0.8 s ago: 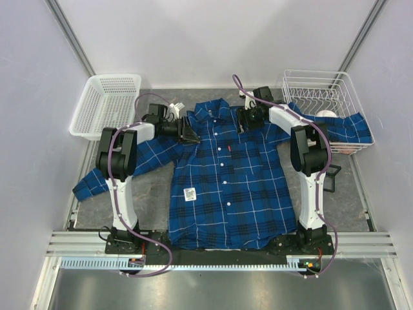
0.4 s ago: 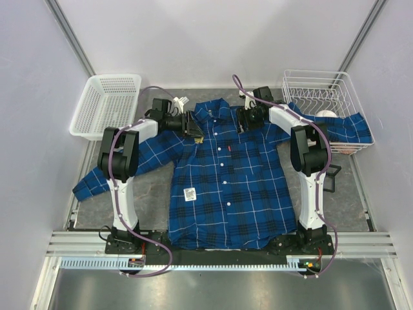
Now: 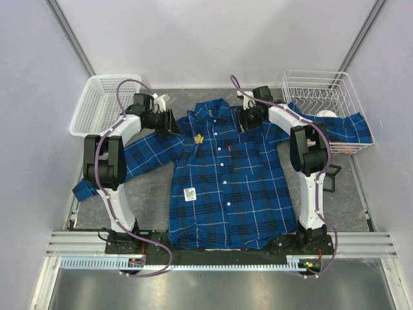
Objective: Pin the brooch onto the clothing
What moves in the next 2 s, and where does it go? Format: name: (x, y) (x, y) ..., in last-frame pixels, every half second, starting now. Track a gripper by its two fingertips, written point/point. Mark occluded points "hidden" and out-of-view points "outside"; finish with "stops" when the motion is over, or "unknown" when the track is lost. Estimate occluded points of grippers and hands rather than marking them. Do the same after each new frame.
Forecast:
gold leaf brooch: (199, 139) (198, 139) (189, 139) (187, 137) (184, 134)
blue plaid shirt: (226, 173) (226, 173) (221, 172) (219, 169) (217, 166)
robot's left gripper: (179, 135)/(184, 134) (166, 148)/(167, 148) (152, 145)/(153, 145) (172, 144)/(176, 144) (167, 140)/(169, 140)

